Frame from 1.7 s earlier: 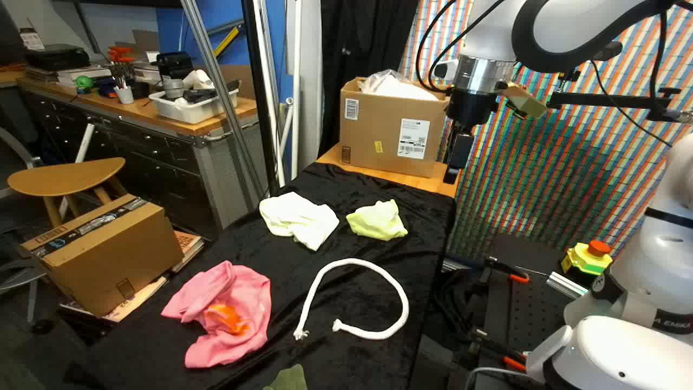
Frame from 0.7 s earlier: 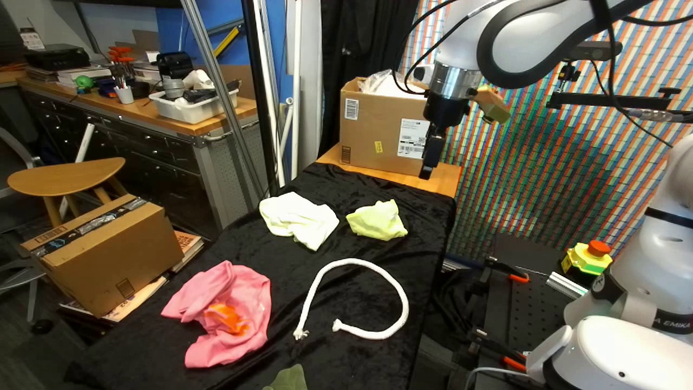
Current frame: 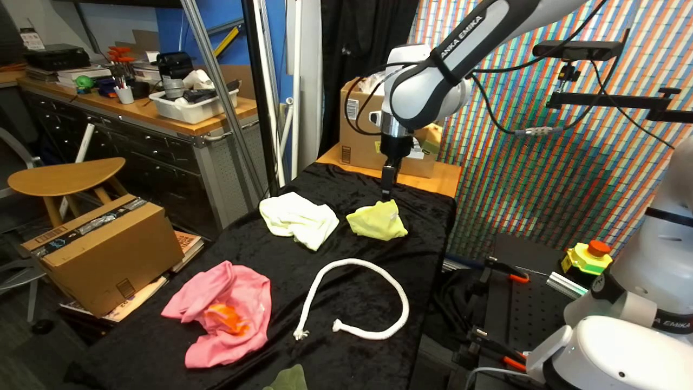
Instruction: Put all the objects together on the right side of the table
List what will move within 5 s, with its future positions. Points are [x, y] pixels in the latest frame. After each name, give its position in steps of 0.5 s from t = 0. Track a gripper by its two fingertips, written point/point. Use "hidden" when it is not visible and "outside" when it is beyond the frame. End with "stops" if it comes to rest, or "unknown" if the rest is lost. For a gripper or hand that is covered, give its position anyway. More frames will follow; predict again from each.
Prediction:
yellow-green cloth: [377, 221] [377, 221] [376, 221] [376, 222] [376, 220] [375, 218] [370, 213] [350, 205] [331, 196] [316, 195] [313, 212]
gripper: [392, 184]/[386, 199] [381, 203]/[373, 216] [378, 212]/[370, 224] [376, 210]/[369, 222] [375, 216]/[373, 221] [375, 220]/[374, 222] [368, 205]/[367, 207] [351, 191]/[350, 192] [326, 185]/[325, 187] [304, 181]/[302, 183] [304, 182]/[296, 188]

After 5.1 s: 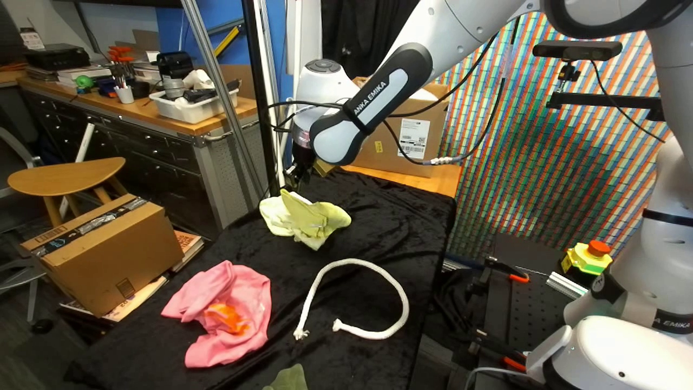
yellow-green cloth: [314, 216] [312, 236] [312, 236] [312, 236] [312, 236] [312, 236] [312, 236] [312, 236] [312, 236] hidden hidden
gripper: [305, 182]/[296, 189] [315, 181]/[297, 199] [304, 188]/[291, 214] [287, 205]/[279, 235] [262, 226]/[259, 258] [242, 241]/[239, 276] [236, 265]/[235, 301] [224, 265]/[222, 301] [225, 260]/[221, 297] [223, 265]/[219, 303] [228, 273]/[225, 310]

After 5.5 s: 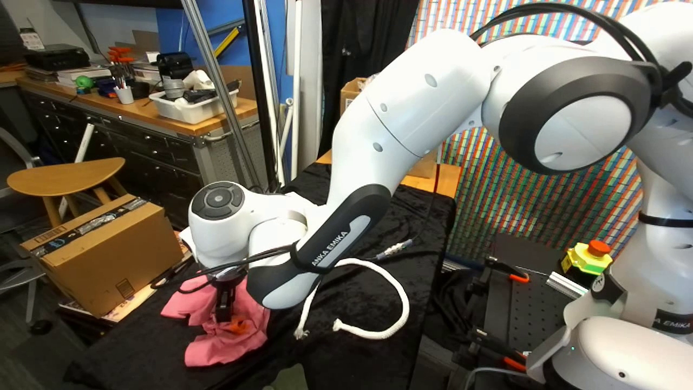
pink and orange cloth: [220, 314] [220, 310] [220, 307] [220, 304] [221, 302] [235, 273] [250, 241] [266, 209] [293, 204] [307, 214] [311, 219]
gripper: [231, 275]/[227, 312] [222, 249]/[220, 286] [228, 251]/[227, 287] [230, 254]/[229, 280] [227, 264]/[227, 270] [215, 258]/[215, 263] [229, 206]/[228, 210] [280, 164]/[279, 167] [325, 161]/[323, 163] [340, 170]/[332, 178] [341, 174]/[323, 195]

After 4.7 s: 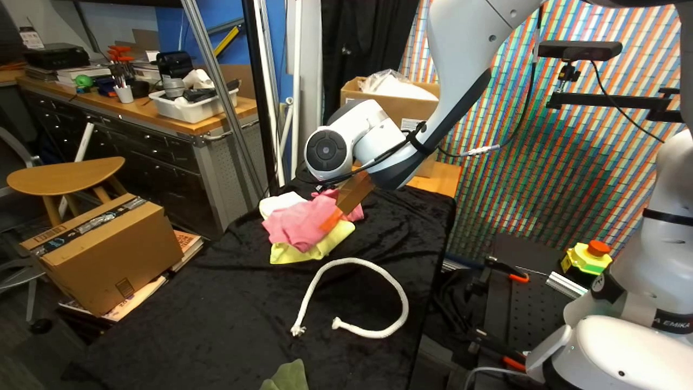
gripper: [342, 170]/[330, 182] [339, 185]/[320, 209] [357, 226]/[345, 252] [385, 251]/[378, 277] [389, 257]/[382, 282] [390, 256]/[382, 280] [389, 258]/[382, 281] [388, 258]/[381, 282] [388, 259]/[381, 282] [387, 262]/[382, 282] [385, 270]/[383, 276]

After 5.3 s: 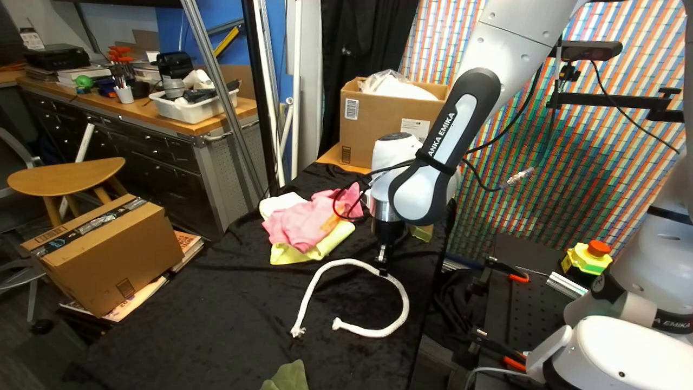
white rope: [352, 298] [349, 298] [344, 295] [338, 285] [337, 257] [332, 237] [328, 218] [324, 202] [327, 230] stops
gripper: [384, 272]/[383, 274] [382, 273]/[382, 275] [368, 262]/[367, 264] [356, 240]/[355, 242] [355, 209]/[353, 210] [358, 179]/[356, 179] [352, 158]/[350, 158] [338, 153]/[335, 153] [342, 165]/[329, 166] [350, 187]/[327, 197] [347, 221]/[331, 243]

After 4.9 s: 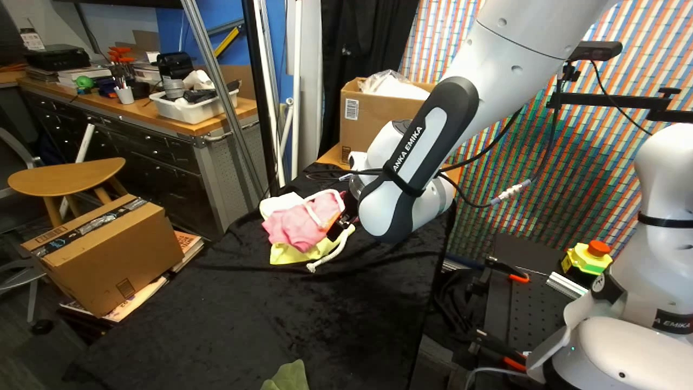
gripper: [348, 217]/[330, 238] [329, 240]/[321, 271] [300, 268]/[300, 304] [306, 295]/[310, 330] [307, 329]/[313, 365] [307, 352]/outside [313, 366]/outside [318, 380]/outside outside outside outside

